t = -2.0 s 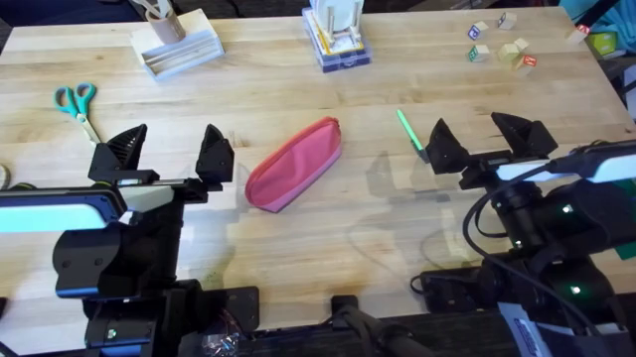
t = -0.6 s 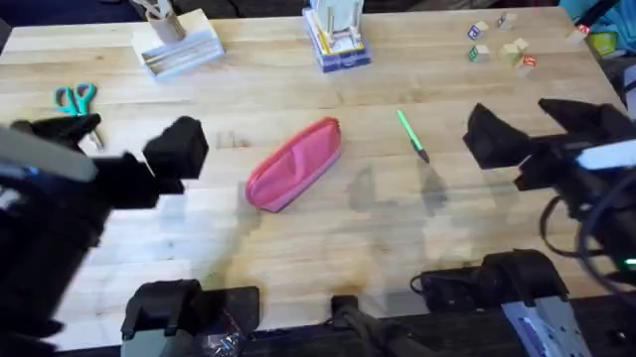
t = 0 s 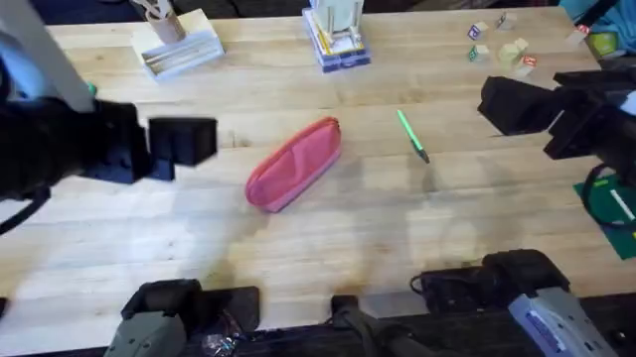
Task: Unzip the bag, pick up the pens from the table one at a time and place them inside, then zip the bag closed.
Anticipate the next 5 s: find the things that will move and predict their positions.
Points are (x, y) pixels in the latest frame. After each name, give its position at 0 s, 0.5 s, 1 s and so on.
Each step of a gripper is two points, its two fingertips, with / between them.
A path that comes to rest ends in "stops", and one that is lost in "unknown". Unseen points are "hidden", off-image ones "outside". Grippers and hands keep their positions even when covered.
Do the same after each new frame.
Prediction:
robot's left gripper: (125, 110)/(199, 120) (182, 140)/(234, 161) (226, 149)/(264, 163) (253, 165)/(284, 183) (254, 166)/(288, 176) (253, 162)/(282, 173) (251, 155)/(278, 168) (253, 159)/(277, 171) (259, 166)/(269, 171) (264, 168)/(264, 168) (264, 167)/(264, 168)
robot's right gripper: (493, 75)/(561, 71) (492, 75)/(559, 71) (492, 75)/(559, 71) (492, 75)/(559, 71) (492, 75)/(559, 71) (492, 75)/(559, 70) (492, 75)/(559, 70) (492, 75)/(559, 70) (492, 75)/(559, 70) (490, 75)/(555, 71) (431, 73)/(479, 65)

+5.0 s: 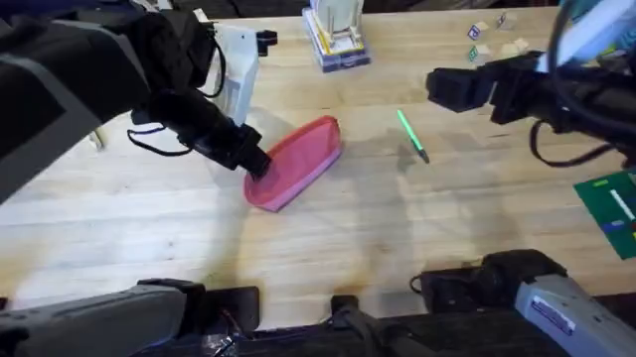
robot's right gripper: (431, 73)/(479, 65) (391, 75)/(425, 58) (377, 86)/(402, 55) (382, 84)/(405, 37) (377, 86)/(395, 41) (358, 106)/(367, 61) (345, 125)/(346, 86) (333, 131)/(330, 98) (328, 119)/(328, 118) (331, 118)/(331, 118) (340, 109)/(340, 109)

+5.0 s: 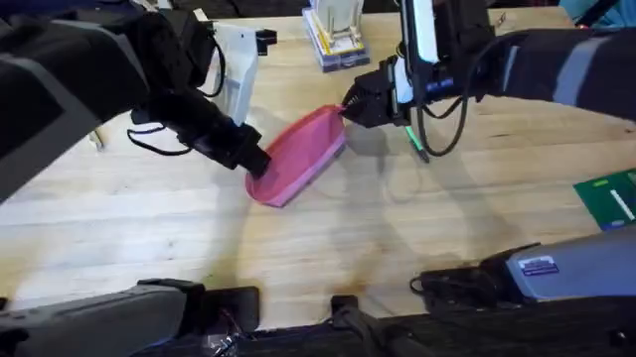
pink zippered pencil bag: (296, 156) (297, 153) (298, 155) (300, 162) (302, 169) stops
robot's left gripper: (264, 167)/(264, 167) (265, 159)/(265, 159) (254, 155)/(254, 155) (253, 153)/(253, 153) (269, 153)/(269, 153) stops
robot's right gripper: (339, 110)/(339, 110) (350, 109)/(350, 109) (300, 141)/(300, 141) (286, 162)/(286, 162) (347, 132)/(342, 70) (368, 144)/(367, 91) (375, 157)/(374, 106) (391, 166)/(393, 120) (386, 171)/(386, 128) (379, 170)/(375, 128) (374, 172)/(368, 134)

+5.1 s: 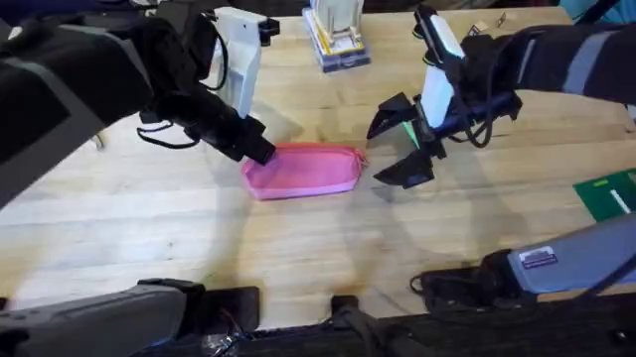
robot's left gripper: (269, 153)/(269, 153) (269, 153)/(269, 153) (269, 153)/(269, 153) (269, 153)/(269, 153) (269, 153)/(269, 153) (268, 153)/(268, 153) (269, 152)/(269, 152) (269, 152)/(269, 152) (247, 134)/(281, 157) (221, 101)/(264, 146) (221, 101)/(264, 146)
robot's right gripper: (373, 174)/(366, 137) (363, 173)/(356, 142) (360, 157)/(360, 157) (363, 154)/(363, 154) (335, 149)/(335, 149) (278, 149)/(278, 149) (288, 172)/(276, 130) (331, 157)/(327, 100) (333, 160)/(331, 104) (330, 117)/(349, 68) (330, 110)/(344, 75)

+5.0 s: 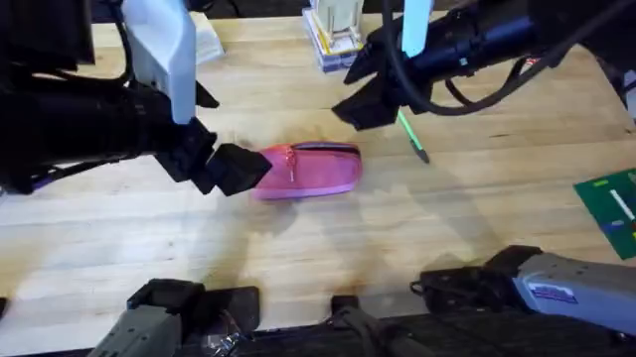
robot's left gripper: (221, 101)/(264, 146) (221, 101)/(263, 146) (224, 128)/(251, 184) (230, 125)/(248, 178) stops
robot's right gripper: (332, 106)/(342, 79) (333, 111)/(334, 111) (323, 131)/(323, 131) (315, 152)/(315, 152) (310, 142)/(310, 142) (311, 159)/(311, 159) (308, 180)/(316, 141) (308, 178)/(316, 138) (327, 137)/(346, 88) (400, 76)/(452, 51) (409, 78)/(463, 55)

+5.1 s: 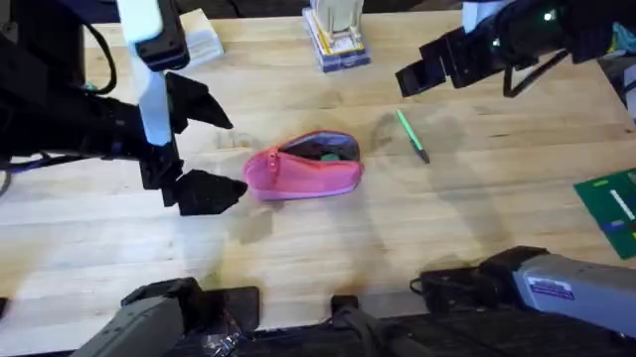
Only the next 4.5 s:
green pen with black grip: (412, 136) (412, 136) (412, 136) (412, 136) (417, 121) (424, 98) (415, 98) (390, 108) (368, 96) (359, 110)
robot's right gripper: (412, 80)/(465, 59) (406, 109)/(449, 96) (394, 123)/(432, 112) (402, 126)/(410, 123) (408, 119)/(408, 119) (425, 73)/(426, 73) (401, 89)/(402, 89) (381, 98)/(381, 98) (349, 93)/(349, 92) (345, 96)/(345, 95)

